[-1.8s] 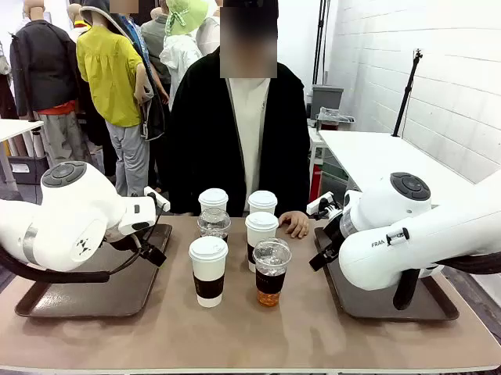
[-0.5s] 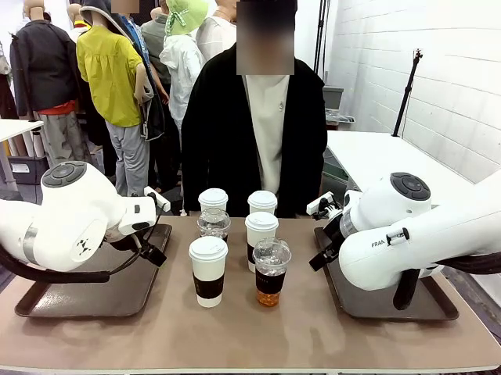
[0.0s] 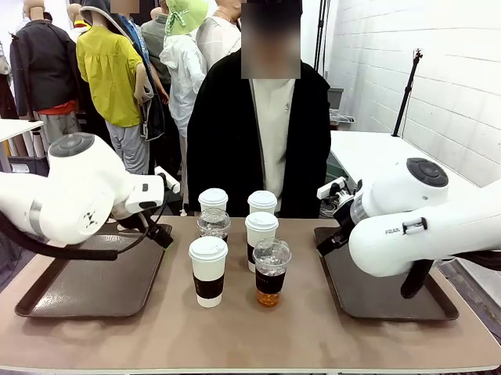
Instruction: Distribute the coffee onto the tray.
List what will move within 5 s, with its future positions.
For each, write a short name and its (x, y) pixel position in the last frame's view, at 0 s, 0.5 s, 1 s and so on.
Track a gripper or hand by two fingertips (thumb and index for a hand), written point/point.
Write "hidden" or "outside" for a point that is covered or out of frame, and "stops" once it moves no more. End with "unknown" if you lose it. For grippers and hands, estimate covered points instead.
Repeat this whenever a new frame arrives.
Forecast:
white paper coffee cup: (208, 271) (208, 271) (208, 271) (208, 271) (208, 271) (208, 271) (208, 271) (208, 271) (208, 271) (208, 271) (204, 260)
hand on the left: outside outside outside outside outside outside (200, 220)/(192, 227) (182, 185)/(171, 193) (208, 215)/(189, 228) (222, 235)/(202, 253) (214, 224)/(198, 241)
robot's left gripper: (173, 252)/(151, 234) (173, 231)/(151, 212) (170, 225)/(149, 205) (165, 220)/(149, 202) (156, 214)/(145, 197) stops
robot's right gripper: (343, 240)/(319, 253) (353, 224)/(328, 239) (354, 219)/(330, 235) (348, 207)/(329, 224) (341, 202)/(327, 218) stops

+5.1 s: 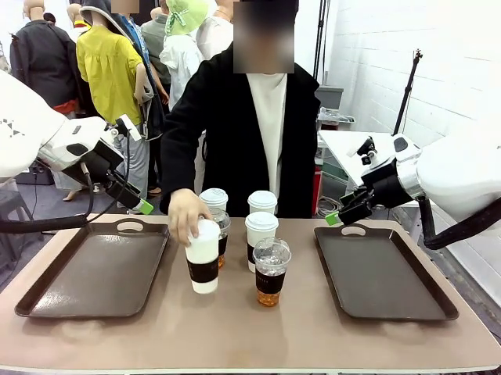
white paper coffee cup: (203, 256) (164, 226) (126, 216) (89, 234) (71, 245) (67, 253) stops
hand on the left: (212, 220)/(196, 236) (176, 196)/(156, 203) (141, 189)/(113, 191) (106, 208)/(67, 209) (90, 220)/(46, 220) (88, 227)/(41, 225) outside outside outside outside outside
robot's right gripper: (341, 203)/(327, 220) (345, 210)/(334, 229) (348, 214)/(346, 237) (327, 224)/(330, 249) (310, 236)/(312, 260) (311, 241)/(311, 265) (311, 240)/(312, 264) (308, 242)/(308, 265) (303, 248)/(308, 271) (297, 247)/(299, 270) (291, 251)/(294, 273)

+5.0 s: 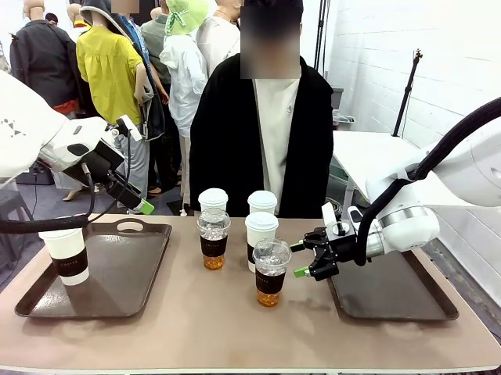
white paper coffee cup: (213, 216) (213, 216) (213, 216) (213, 216) (213, 214) (176, 196) (137, 208) (98, 221) (82, 226) stops
clear iced coffee cup: (270, 272) (270, 272) (270, 272) (270, 272) (270, 272) (270, 272) (269, 271) (267, 271) (277, 264) (294, 254) (333, 243)
hand on the left: outside (208, 210)/(196, 219) (215, 201)/(190, 221) (225, 208)/(196, 221) (225, 207)/(196, 219) (191, 188)/(157, 200) (152, 201)/(117, 205) (113, 214)/(76, 209) (136, 215)/(107, 212) (201, 208)/(186, 213) (216, 209)/(206, 219)
robot's right gripper: (291, 251)/(294, 273) (292, 251)/(295, 273) (288, 254)/(293, 276) (284, 258)/(289, 280) (279, 262)/(285, 284) (273, 263)/(280, 285) (266, 262)/(273, 284) (261, 269)/(268, 288) (259, 272)/(265, 285) (274, 259)/(279, 273) (326, 244)/(329, 256)

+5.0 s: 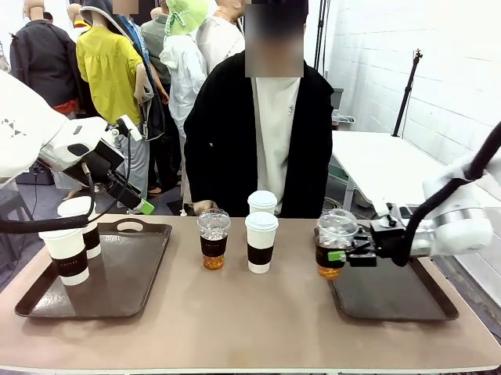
white paper coffee cup: (261, 218) (261, 218) (261, 218) (261, 218) (261, 218) (261, 218) (258, 210) (253, 195) (248, 181) (191, 187) (132, 192)
clear iced coffee cup: (333, 243) (350, 245) (350, 247) (356, 231) (358, 222) (355, 225) stops
hand on the left: (216, 209)/(206, 219) (201, 222)/(193, 229) (206, 220)/(197, 227) (207, 221)/(199, 228) (210, 222)/(201, 229) (210, 220)/(201, 227) (218, 211)/(211, 219) (231, 196)/(227, 207) (244, 182)/(243, 195) (201, 182)/(179, 195) (146, 184)/(117, 194)
hand on the right: outside outside outside outside (287, 219)/(295, 227) (264, 210)/(279, 220) (254, 199)/(267, 211) (252, 188)/(255, 202) (250, 177)/(244, 192) (270, 201)/(273, 212) outside
robot's right gripper: (326, 244)/(329, 256) (341, 246)/(343, 257) (341, 247)/(343, 259) (350, 231)/(350, 240) (353, 223)/(351, 230) (351, 225)/(348, 233) (348, 228)/(345, 236) (347, 229)/(344, 237) (354, 230)/(350, 241) (366, 237)/(360, 249) (375, 243)/(368, 254)

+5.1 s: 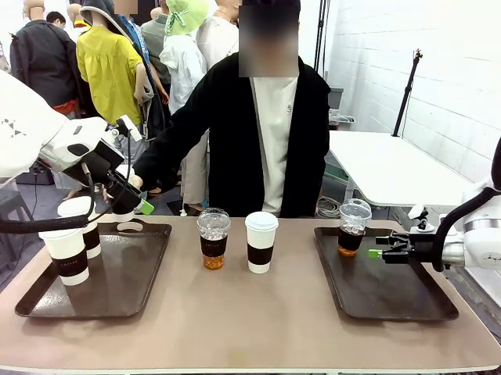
white paper coffee cup: (121, 193) (101, 209) (97, 213) stops
hand on the left: (135, 184)/(106, 194) (116, 203)/(87, 203) (113, 209)/(85, 208) (138, 188)/(131, 198) (216, 209)/(206, 219) outside outside outside (198, 224)/(189, 231) (197, 222)/(189, 229) (195, 217)/(187, 225)
hand on the right: outside outside outside outside outside outside outside outside (295, 196)/(297, 203) (280, 198)/(291, 208) (259, 215)/(276, 233)
robot's right gripper: (375, 242)/(369, 254) (375, 243)/(368, 254) (374, 243)/(368, 254) (366, 249)/(361, 261) (346, 242)/(343, 257) (328, 239)/(326, 255) (312, 239)/(311, 256) stops

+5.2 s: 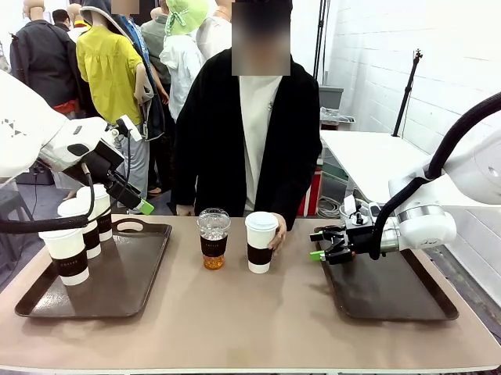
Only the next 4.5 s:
white paper coffee cup: (261, 242) (265, 218) (250, 193) (223, 181) (178, 196) (137, 225) (119, 240) (117, 244) stops
hand on the left: (193, 216)/(186, 223) (202, 209)/(194, 215) (222, 175)/(224, 188) (219, 158)/(220, 177) (184, 170)/(167, 191) (151, 205)/(119, 206) (138, 221)/(97, 214) (140, 205)/(117, 215) (179, 203)/(169, 216) (215, 211)/(206, 220)
hand on the right: (251, 223)/(270, 245) (256, 202)/(271, 223) (245, 179)/(253, 197) (251, 179)/(255, 193) (278, 209)/(281, 216) (289, 219)/(293, 226) outside outside outside outside
robot's right gripper: (310, 240)/(310, 256) (310, 240)/(310, 256) (310, 240)/(310, 256) (310, 240)/(310, 256) (308, 239)/(308, 256) (292, 238)/(292, 254) (276, 233)/(275, 248) (264, 228)/(263, 242) (255, 225)/(253, 239) (257, 224)/(254, 238)

